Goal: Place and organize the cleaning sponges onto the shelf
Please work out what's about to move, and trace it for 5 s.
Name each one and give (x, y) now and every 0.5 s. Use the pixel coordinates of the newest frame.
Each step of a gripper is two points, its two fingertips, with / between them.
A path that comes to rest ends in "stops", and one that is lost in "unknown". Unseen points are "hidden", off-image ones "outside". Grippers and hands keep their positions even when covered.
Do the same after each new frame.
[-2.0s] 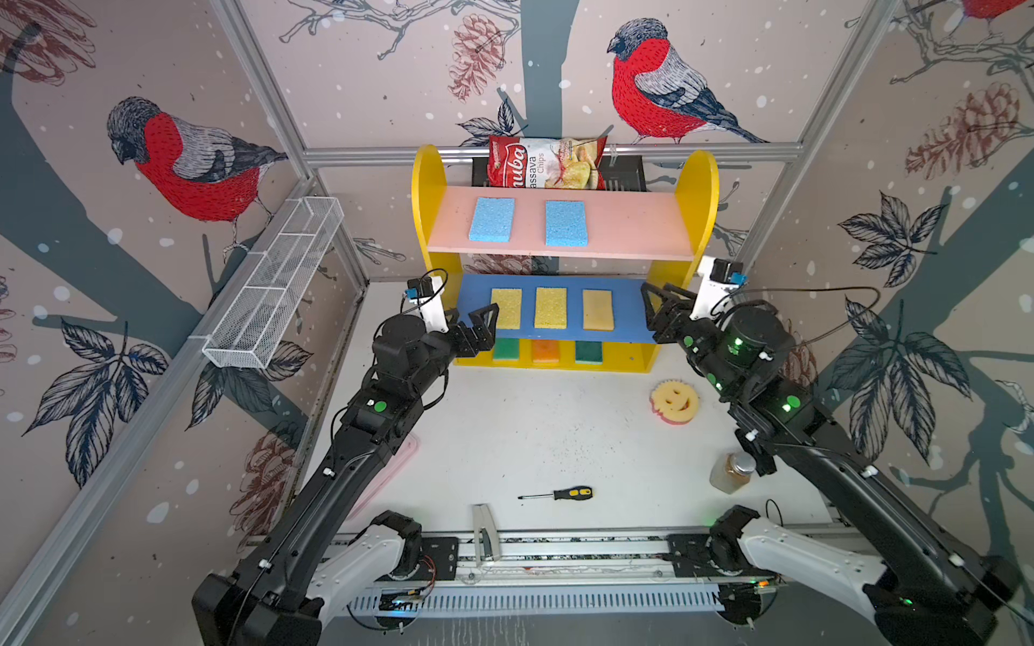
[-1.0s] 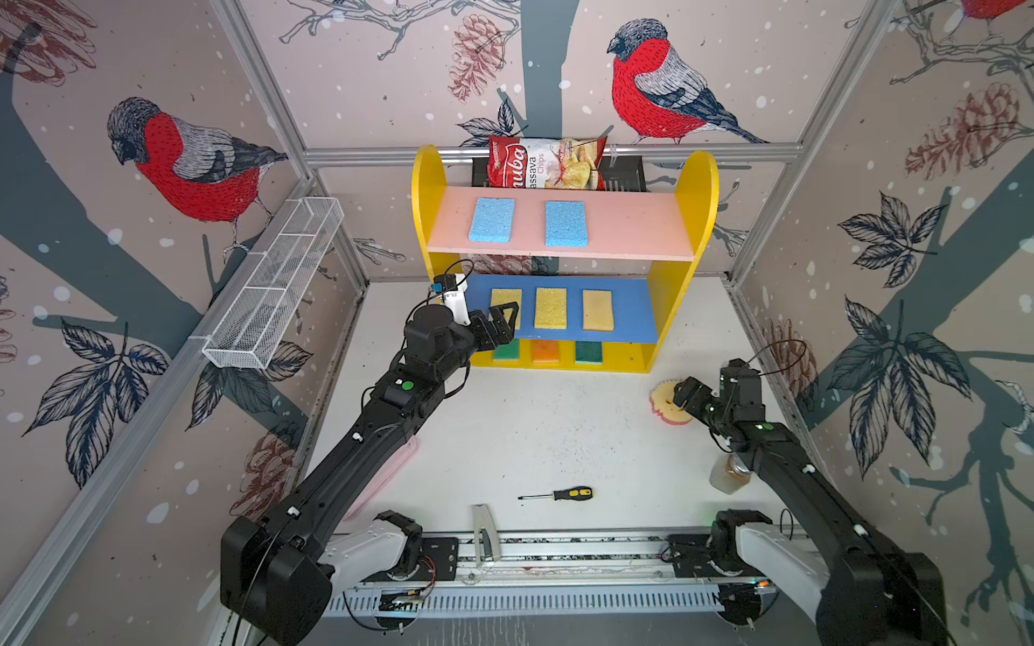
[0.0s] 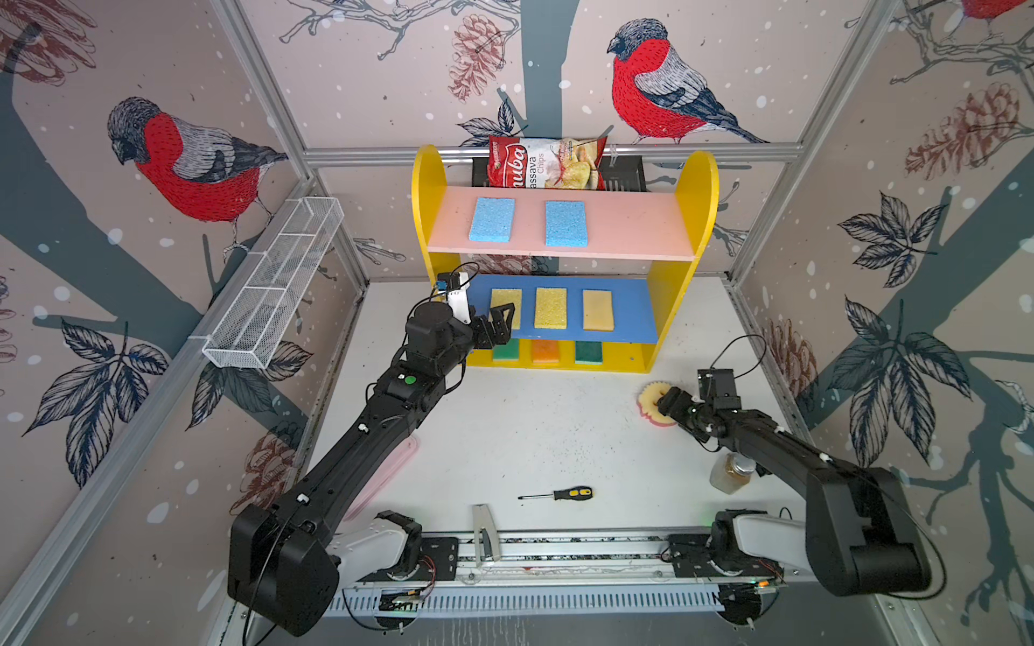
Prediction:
round yellow and pink smiley sponge: (659, 404) (635, 397) (617, 391) (622, 384) (601, 392) (581, 399) (551, 406) (525, 412) (523, 411) (522, 406) (527, 391)
robot's left gripper: (475, 308)/(512, 306) (467, 318)/(501, 314) (467, 322)/(502, 317) stops
robot's right gripper: (660, 403)/(685, 421) (638, 413)/(665, 427) (573, 407)/(600, 414) (608, 386)/(634, 396) (625, 393)/(648, 403) (601, 409)/(607, 410) (542, 415)/(553, 413) (545, 403)/(566, 400) (534, 406)/(553, 404) (537, 406)/(538, 406) (543, 387)/(543, 386)

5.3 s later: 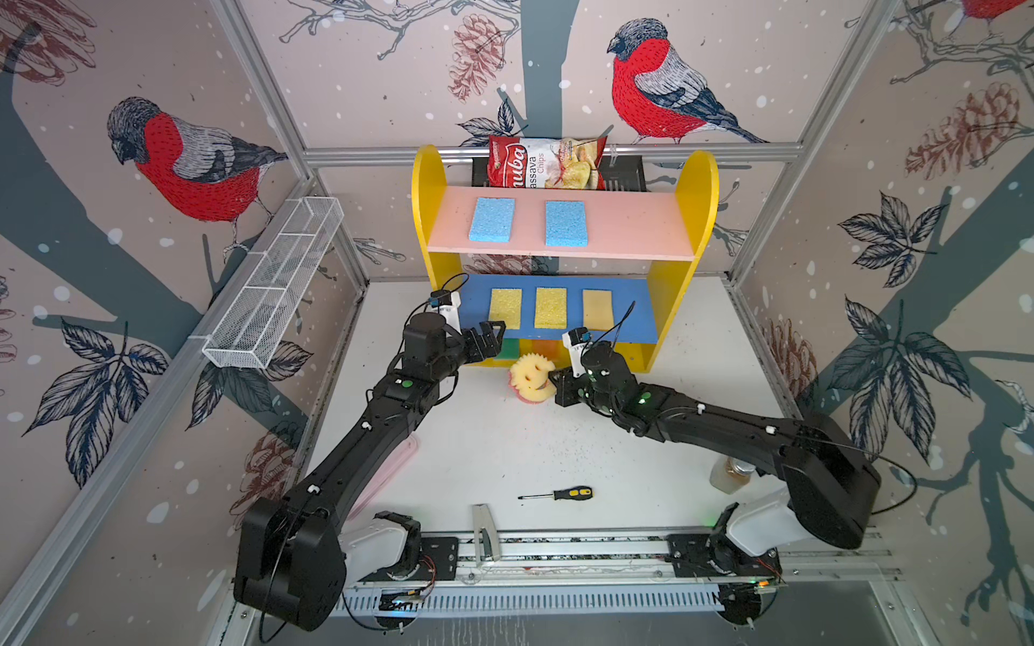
round yellow and pink smiley sponge: (533, 378) (537, 374) (540, 371) (544, 365) (548, 347) (552, 329) (574, 312) (606, 297) (621, 291) (626, 293) (630, 294)
robot's left gripper: (471, 331)/(504, 325) (500, 346)/(528, 343) (526, 355)/(538, 354) (532, 351)/(535, 350) (525, 334)/(529, 334) (531, 310)/(534, 311) (564, 283)/(569, 284) (593, 270)/(598, 271) (611, 271)/(616, 273) (607, 272)/(615, 276) (580, 264)/(627, 281)
robot's right gripper: (550, 375)/(551, 374) (555, 365)/(556, 365) (558, 366)/(559, 365) (556, 363)/(573, 361) (557, 353)/(580, 350) (570, 329)/(594, 324) (605, 308)/(634, 302) (631, 302)/(660, 295) (645, 297)/(658, 293) stops

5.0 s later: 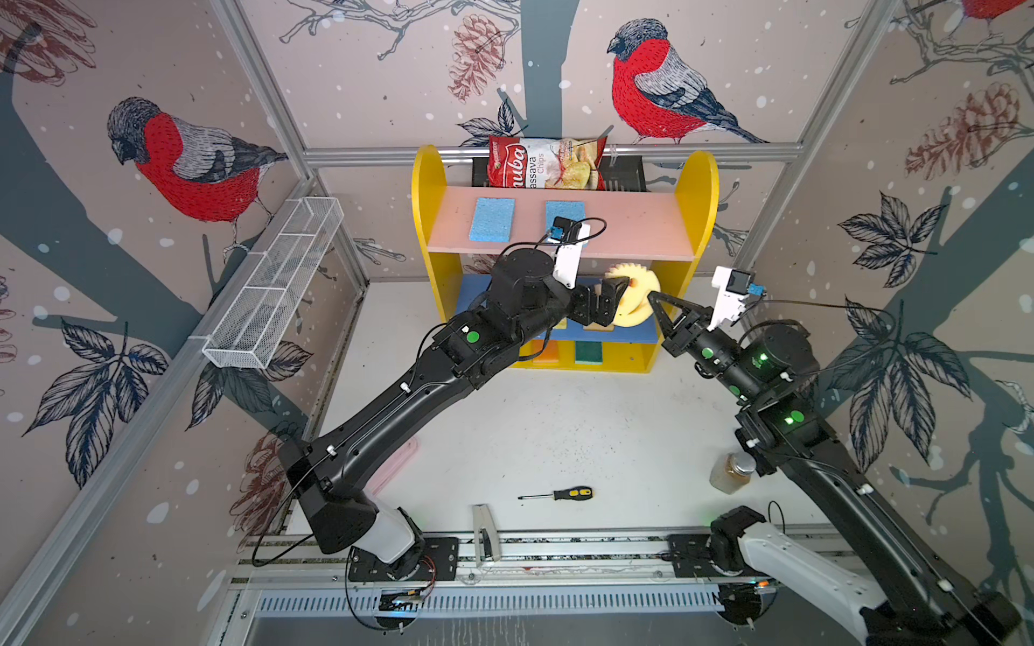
round yellow and pink smiley sponge: (630, 294) (630, 289) (630, 282) (638, 269) (645, 248) (638, 231) (625, 220) stops
robot's left gripper: (580, 264)/(627, 281) (543, 264)/(592, 278) (517, 278)/(568, 290) (507, 284)/(557, 294) (491, 288)/(541, 296) (482, 290)/(531, 297) stops
robot's right gripper: (651, 293)/(652, 293) (656, 290)/(657, 290) (653, 286)/(654, 286) (658, 277)/(659, 277) (675, 254)/(675, 255) (661, 230)/(662, 230) (648, 227)/(648, 227) (647, 227)/(651, 229) (647, 227)/(659, 231) (641, 225)/(663, 233) (647, 226)/(670, 234)

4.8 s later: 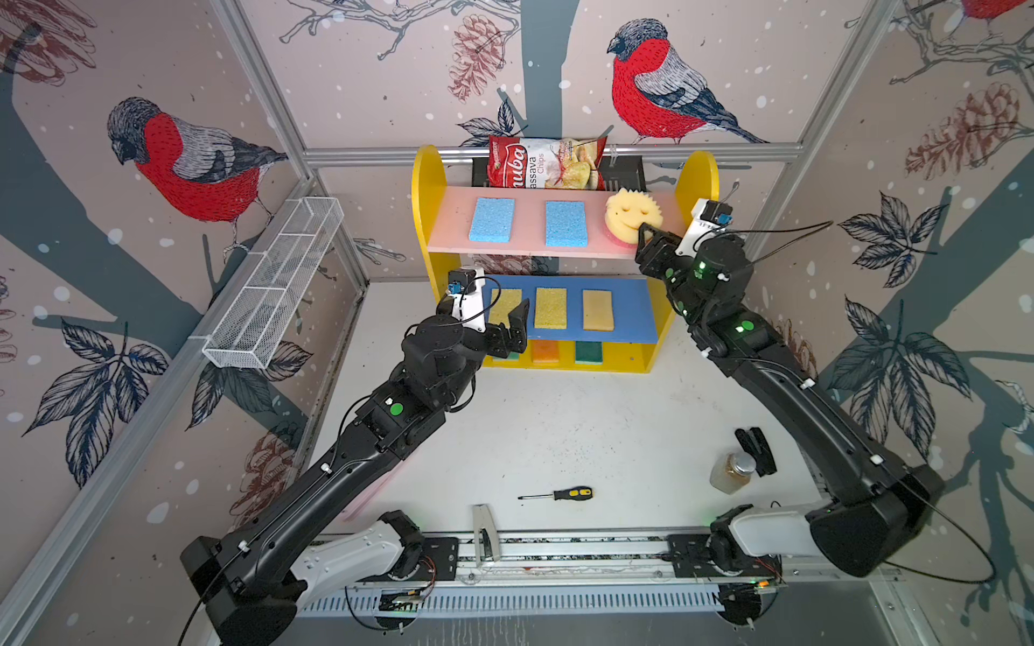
robot's right gripper: (642, 226)/(664, 234) (647, 226)/(672, 236) (647, 221)/(675, 232) (643, 221)/(677, 234) (651, 223)/(686, 236) (658, 230)/(693, 244) (661, 236)/(684, 245) (649, 247)/(650, 247) (648, 241)/(649, 241) (640, 234)/(640, 235) (635, 236)/(636, 236)

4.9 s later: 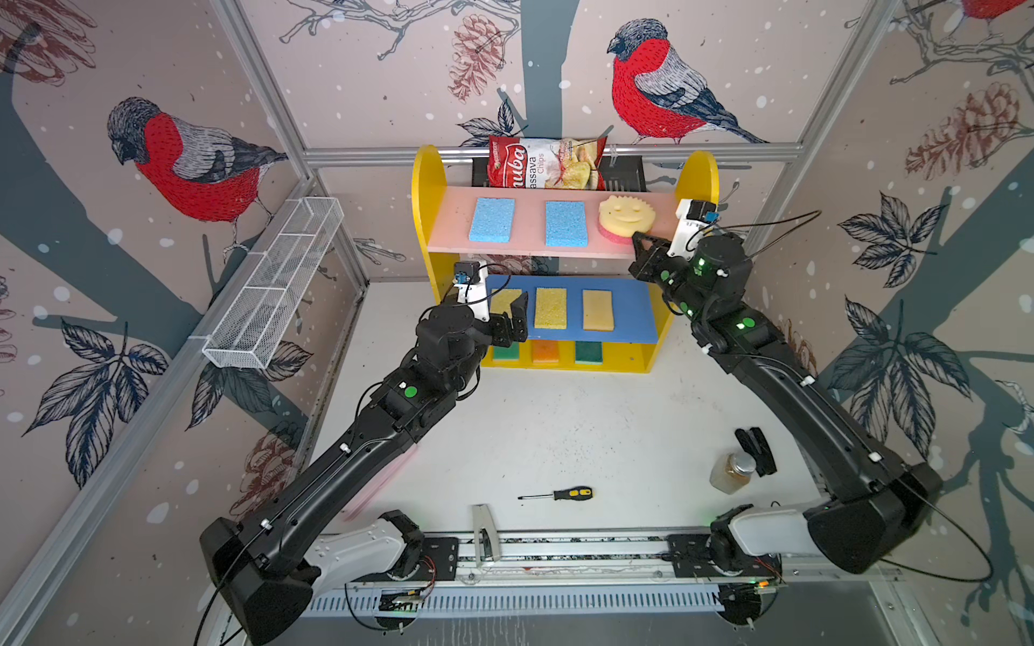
robot's left gripper: (477, 290)/(525, 295) (477, 290)/(525, 295) (472, 289)/(520, 293) (464, 290)/(513, 293) (458, 291)/(507, 293) (458, 291)/(506, 294) (446, 293)/(495, 295) (406, 288)/(455, 279) (371, 310)/(419, 292) stops
robot's right gripper: (635, 235)/(636, 235) (645, 241)/(649, 242) (615, 239)/(616, 239) (569, 246)/(570, 246) (562, 241)/(562, 241) (562, 239)/(563, 238) (619, 224)/(619, 224) (532, 231)/(532, 231) (491, 242)/(491, 242) stops

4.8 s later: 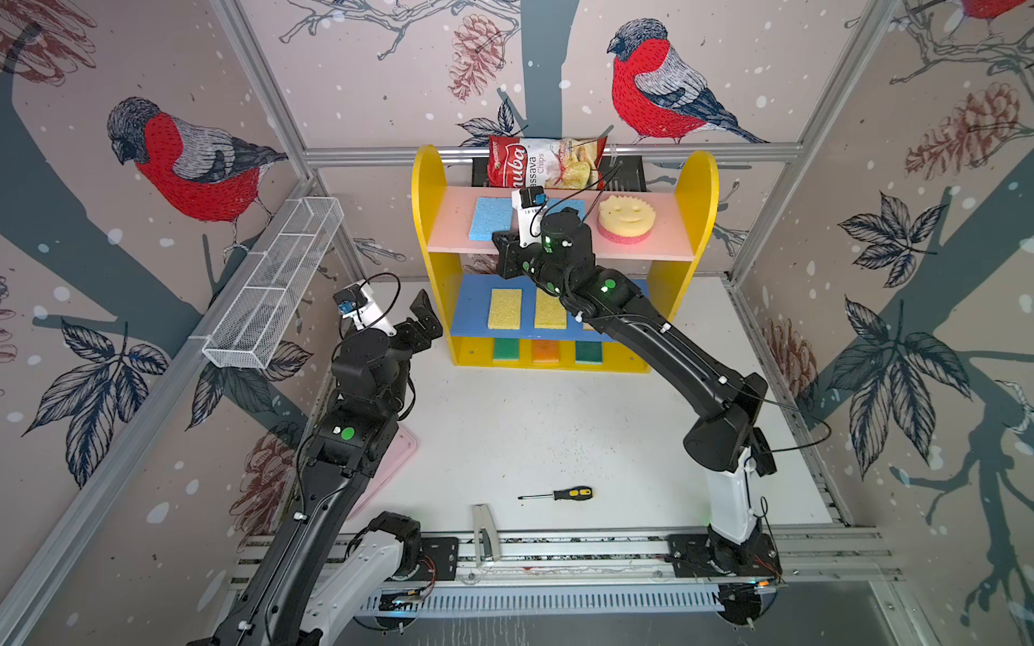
robot's right gripper: (493, 236)/(494, 236) (517, 250)/(520, 249) (687, 249)/(705, 255) (646, 215)/(664, 219) (611, 201)/(630, 202) (630, 203)/(649, 205) (616, 208)/(635, 209) (628, 210)/(647, 211) (633, 202)/(654, 204) (641, 212)/(646, 212) (672, 239)/(673, 239)

